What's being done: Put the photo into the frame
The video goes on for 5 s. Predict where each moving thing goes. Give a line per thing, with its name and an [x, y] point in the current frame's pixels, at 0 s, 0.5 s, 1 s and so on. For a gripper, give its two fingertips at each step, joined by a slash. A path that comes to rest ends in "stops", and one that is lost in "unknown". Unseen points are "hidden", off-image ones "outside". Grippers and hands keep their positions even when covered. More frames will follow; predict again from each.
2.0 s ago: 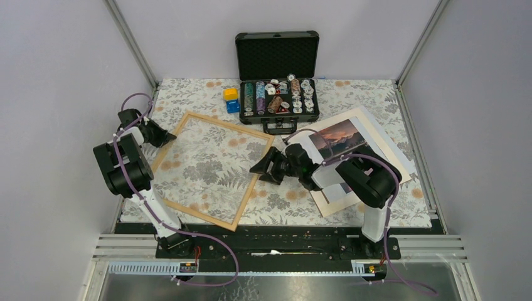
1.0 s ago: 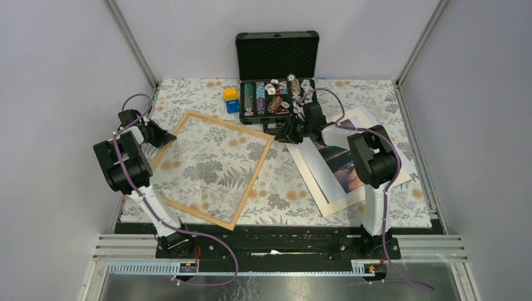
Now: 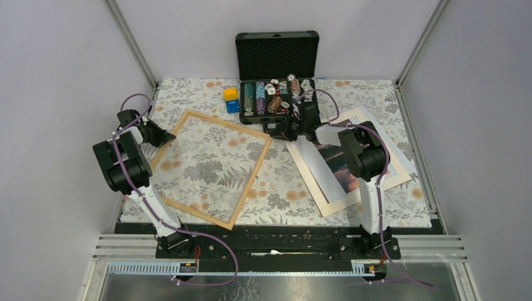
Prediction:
robot's left gripper: [174, 137]/[174, 137] [174, 137]/[174, 137] [173, 137]/[173, 137] [173, 136]/[173, 136] [171, 136]/[172, 135] [163, 141]/[168, 132] [150, 142]/[161, 126] [156, 148]/[168, 132] [158, 147]/[169, 131] [161, 145]/[170, 129] [165, 145]/[173, 129]
robot's right gripper: [270, 134]/[273, 136] [269, 132]/[272, 134] [267, 132]/[269, 133] [264, 135]/[264, 135] [263, 133]/[263, 133] [263, 141]/[263, 141] [262, 140]/[262, 140] [257, 137]/[257, 137] [257, 134]/[258, 136] [244, 148]/[249, 154] [238, 161]/[239, 162]

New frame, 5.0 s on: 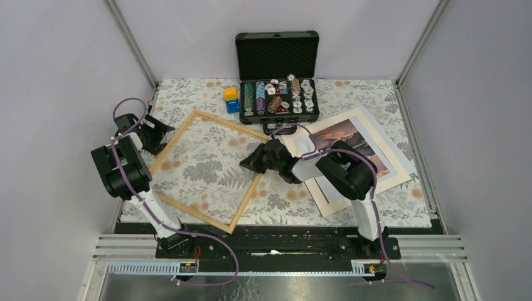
wooden picture frame: [209, 167] [218, 175] [222, 178] [222, 178] [221, 178] stops
robot's left gripper: [167, 146]/[174, 129] [172, 161]/[182, 142] [173, 151]/[188, 134] [177, 147]/[193, 132] [178, 146]/[193, 131] [178, 146]/[193, 131] [174, 146]/[189, 130] [163, 155]/[172, 136] [169, 154]/[176, 135] stops
robot's right gripper: [240, 162]/[241, 163] [251, 167]/[251, 167] [254, 168]/[254, 168] [251, 165]/[251, 165] [250, 163]/[250, 163] [250, 162]/[250, 162] [248, 160]/[248, 160] stops

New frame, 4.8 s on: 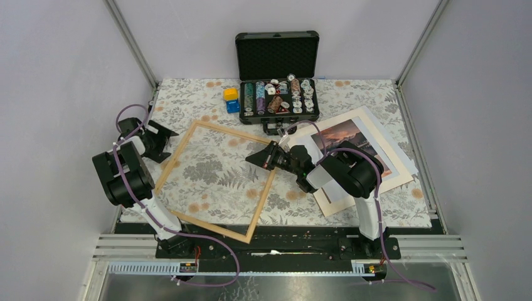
robot's left gripper: [170, 153]/[178, 135] [172, 153]/[180, 134] [172, 153]/[180, 135] [172, 153]/[180, 135] [173, 153]/[180, 134] [173, 153]/[181, 134] [174, 152]/[182, 134] [174, 152]/[182, 134] [173, 154]/[182, 135] [175, 152]/[186, 135] [191, 144]/[206, 130]
robot's right gripper: [246, 158]/[246, 158] [246, 157]/[246, 157] [247, 159]/[247, 159] [250, 161]/[250, 161] [251, 161]/[251, 161] [253, 163]/[253, 163] [252, 162]/[252, 162] [251, 161]/[252, 162] [246, 157]/[256, 163] [246, 157]/[260, 164] [246, 158]/[260, 164]

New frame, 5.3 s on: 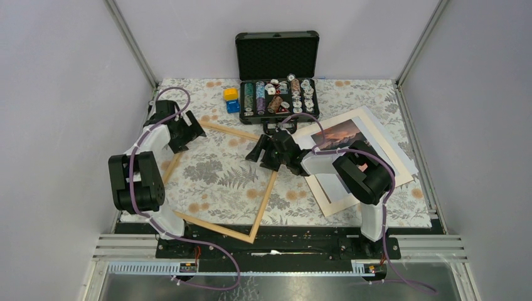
robot's left gripper: [187, 148]/[204, 135] [182, 152]/[200, 140] [172, 152]/[188, 142] [169, 152]/[182, 146] [173, 155]/[181, 151] stops
robot's right gripper: [246, 157]/[259, 164] [244, 157]/[257, 164] [243, 158]/[256, 165] [242, 158]/[255, 165] [242, 158]/[254, 165] [241, 158]/[255, 165] [247, 163]/[265, 170] [272, 148]/[291, 150] [271, 146]/[282, 146] [269, 143]/[279, 143] [265, 152]/[276, 152]

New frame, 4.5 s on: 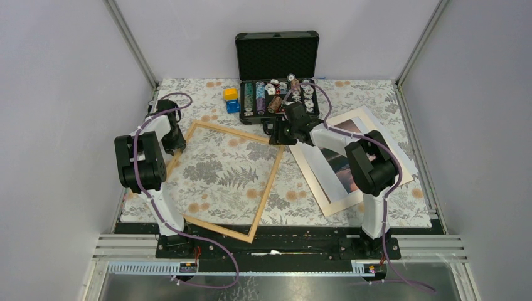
robot's left gripper: [174, 154]/[180, 152] [173, 154]/[181, 152] [167, 140]/[188, 131] [192, 131]/[206, 122] [200, 132]/[213, 122] [203, 129]/[214, 117] [208, 128]/[218, 116] [206, 125]/[218, 111] [204, 120]/[221, 111] [285, 160]/[301, 158] [324, 180]/[341, 176]
robot's right gripper: [269, 142]/[278, 142] [265, 152]/[276, 152] [268, 150]/[285, 151] [269, 157]/[286, 159] [266, 154]/[282, 156] [266, 153]/[281, 156] [265, 153]/[280, 155] [265, 152]/[280, 155] [256, 142]/[270, 147] [360, 129]/[377, 144] [408, 151]/[417, 173]

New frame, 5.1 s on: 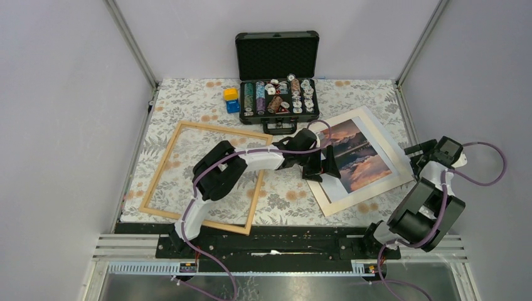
cream mat board: [349, 159] [349, 159] [349, 156] [350, 151] [351, 151] [348, 153] [348, 154] [350, 154] [355, 138] [360, 118] [302, 97]
landscape photo: [352, 155] [352, 155] [351, 154] [350, 154] [350, 153] [350, 153] [350, 153] [350, 153] [356, 153] [363, 153] [367, 153]
robot's left gripper: [323, 179]/[340, 175] [321, 179]/[339, 174] [320, 178]/[338, 174] [321, 178]/[338, 175] [321, 178]/[338, 175] [321, 178]/[338, 175] [320, 178]/[336, 173] [320, 178]/[335, 172] [321, 166]/[337, 162] [309, 127]/[322, 124] [237, 82]/[256, 87]
robot's right gripper: [409, 154]/[417, 176] [400, 161]/[407, 183] [389, 150]/[392, 170] [381, 143]/[384, 161] [388, 130]/[390, 146] [382, 135]/[385, 150] [378, 138]/[384, 154] [371, 149]/[376, 161] [393, 158]/[393, 158] [404, 117]/[404, 117] [318, 60]/[318, 60]

